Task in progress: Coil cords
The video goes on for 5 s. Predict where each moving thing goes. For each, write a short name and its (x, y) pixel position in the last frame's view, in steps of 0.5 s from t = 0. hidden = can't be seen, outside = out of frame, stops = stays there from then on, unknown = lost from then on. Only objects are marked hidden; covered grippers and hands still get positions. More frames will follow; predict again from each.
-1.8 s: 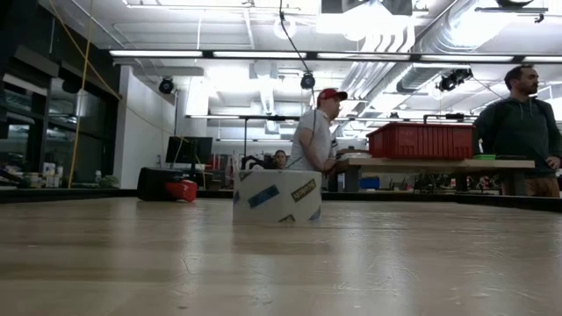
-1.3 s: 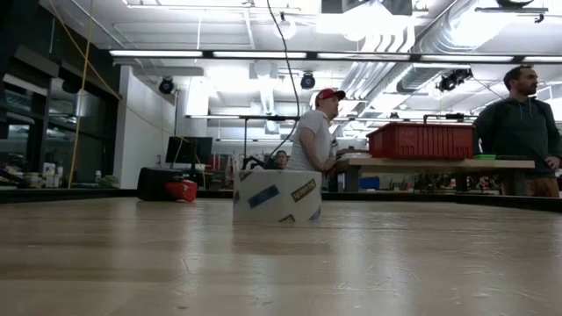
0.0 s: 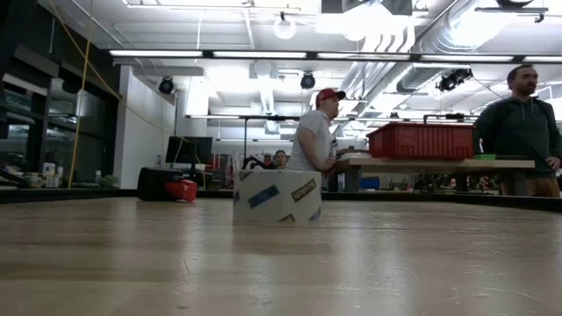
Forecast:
thin dark cord: hidden (296, 25) (332, 70) (321, 77) (332, 77) (331, 84) hidden hidden (156, 102) (221, 95) (188, 103)

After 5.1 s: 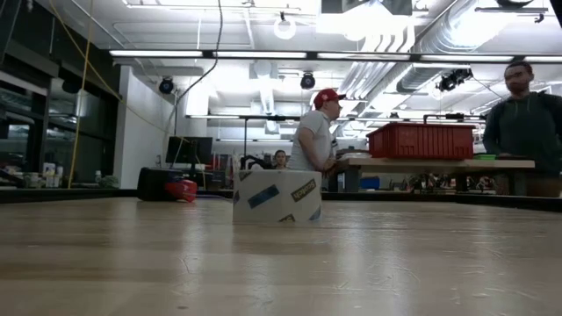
thin dark cord: (176, 105) (168, 105) (177, 100) (212, 94) (216, 94) (219, 99) (222, 104) (227, 107) (241, 107) (251, 105) (249, 104)

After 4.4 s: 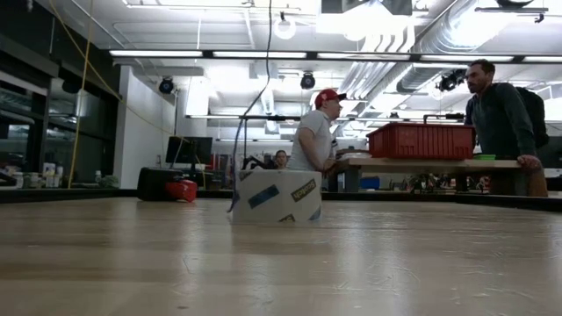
thin dark cord: (251, 105) (249, 104) (248, 103) (246, 102) (242, 91) (241, 83) (244, 85) (252, 86) (243, 85) (247, 84) (261, 82)

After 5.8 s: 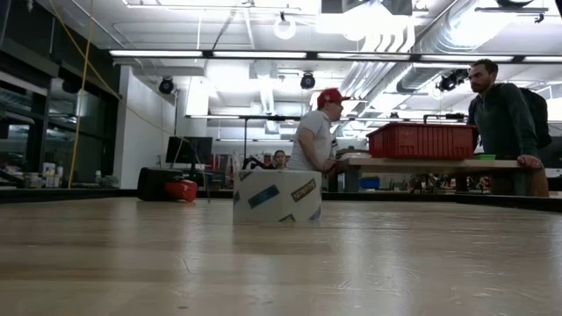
thin dark cord: (190, 93) (200, 88) (198, 93) (196, 98) (229, 90) (273, 95) (282, 93) (296, 87) (282, 79) (288, 31) (272, 35)

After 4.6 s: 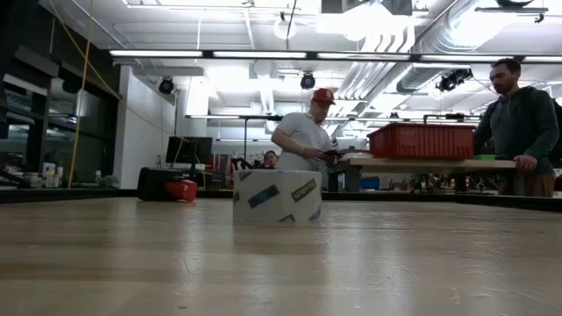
thin dark cord: (292, 19) (268, 39) (262, 58) (266, 72) (244, 66) (207, 60) (213, 63) (210, 62) (176, 56) (203, 48) (204, 50)

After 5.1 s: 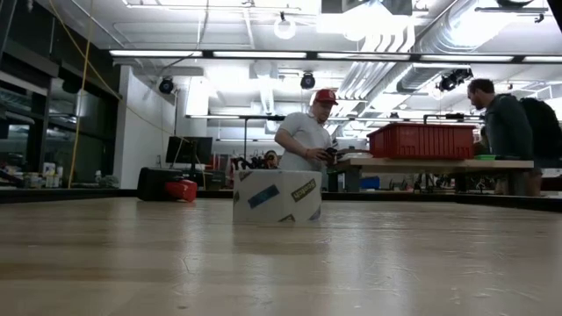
thin dark cord: (191, 53) (223, 51) (214, 52) (189, 52) (181, 45) (173, 38) (222, 40) (269, 23) (281, 13) (270, 14) hidden

